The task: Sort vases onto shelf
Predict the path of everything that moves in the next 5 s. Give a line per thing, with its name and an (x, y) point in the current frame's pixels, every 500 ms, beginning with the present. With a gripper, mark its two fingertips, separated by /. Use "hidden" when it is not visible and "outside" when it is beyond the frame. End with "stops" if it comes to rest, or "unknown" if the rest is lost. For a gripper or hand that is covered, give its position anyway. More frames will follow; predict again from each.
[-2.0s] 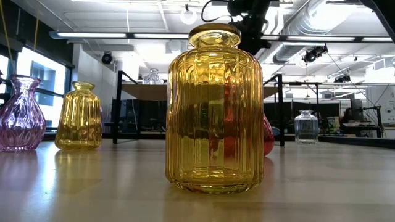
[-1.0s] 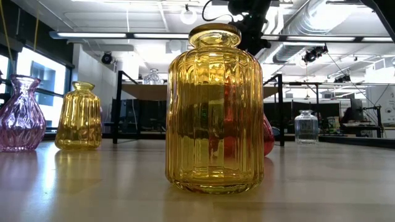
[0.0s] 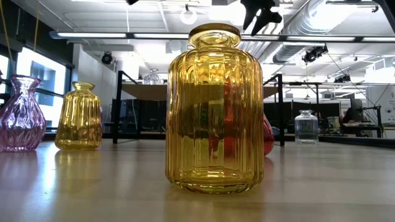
purple ribbed glass bottle vase: (91, 121) (91, 121) (91, 121) (91, 121) (91, 121) (91, 121) (96, 120) (96, 118) (96, 115) (96, 100) (107, 73)
robot's left gripper: outside (134, 27)/(134, 21) (118, 47)/(120, 44) (101, 59)/(106, 58) (90, 82)/(95, 82) (88, 94)/(94, 94) (93, 98)/(98, 98) (93, 103)/(97, 103) (91, 100)/(95, 100) (92, 80)/(95, 79) (100, 52)/(103, 50)

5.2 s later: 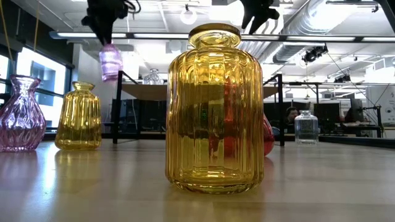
purple ribbed glass bottle vase: (111, 63) (122, 50) (132, 37) (148, 24) (160, 14) (174, 9) (187, 13) (187, 13) stops
robot's left gripper: (105, 44)/(109, 43) (119, 22)/(122, 18) (123, 17)/(126, 13) (135, 8)/(137, 3) outside outside (173, 3)/outside stops
robot's right gripper: (244, 29)/(250, 34) (245, 29)/(250, 34) (243, 27)/(248, 32) (240, 25)/(246, 32) (234, 11)/(243, 26) outside/(240, 19) outside/(214, 5) outside/(198, 3) outside/(187, 16) (182, 4)/(184, 17) (183, 7)/(185, 17)

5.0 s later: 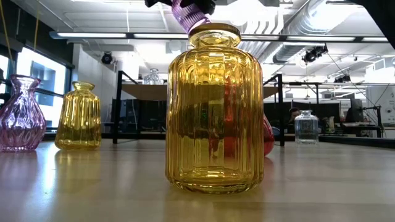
purple ribbed glass bottle vase: (190, 13) (195, 13) (200, 13) (204, 13) (213, 22) (217, 42) (219, 59) (221, 68) stops
robot's left gripper: (174, 6)/outside (172, 9)/outside (155, 4)/outside (138, 2)/outside (137, 3)/outside (139, 2)/outside stops
robot's right gripper: (183, 7)/(185, 17) (184, 10)/(189, 20) outside/(201, 8) (196, 4)/(205, 11) (206, 12)/(214, 20) (210, 29)/(220, 36) (212, 44)/(223, 50) (210, 60)/(222, 64) (213, 65)/(225, 68) (212, 66)/(224, 70) (212, 68)/(224, 73)

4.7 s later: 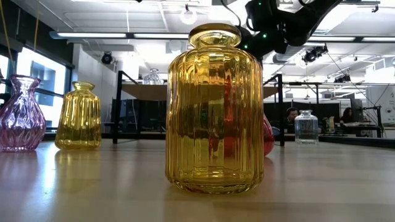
robot's right gripper: (214, 67)/(226, 71) (212, 68)/(224, 73) (212, 68)/(224, 73) (212, 67)/(224, 72) (213, 67)/(226, 71) (213, 67)/(227, 71) (212, 66)/(227, 71) (210, 57)/(225, 61) (213, 37)/(228, 41) (216, 31)/(228, 38) (218, 55)/(229, 59)

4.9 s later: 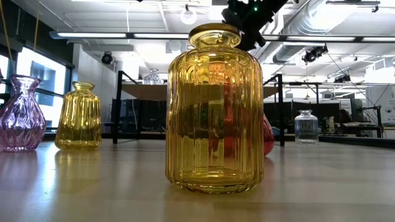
robot's right gripper: (217, 52)/(229, 57) (222, 60)/(227, 62) (222, 64)/(226, 65) (221, 64)/(225, 65) (220, 64)/(224, 65) (217, 44)/(221, 47) (209, 22)/(214, 29) (201, 3)/(211, 22) outside/(222, 23) outside/(235, 16) (220, 6)/(238, 50)

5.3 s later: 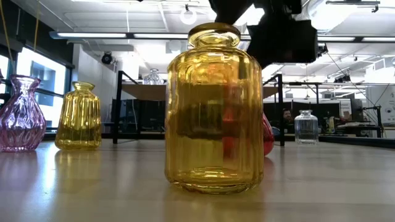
yellow cylindrical ribbed glass vase: (214, 112) (220, 112) (219, 111) (218, 109) (215, 96) (208, 65) (199, 39) (193, 45) (191, 53) (191, 62) (192, 68)
robot's right gripper: (223, 35)/(243, 75) (221, 53)/(242, 85) (227, 66)/(238, 82) (253, 92)/(255, 93) (255, 59)/(255, 59) (231, 37)/(231, 37) (214, 24)/(214, 25) (202, 33)/(202, 33) (200, 43)/(200, 43) (200, 53)/(200, 53) (202, 57)/(202, 57)

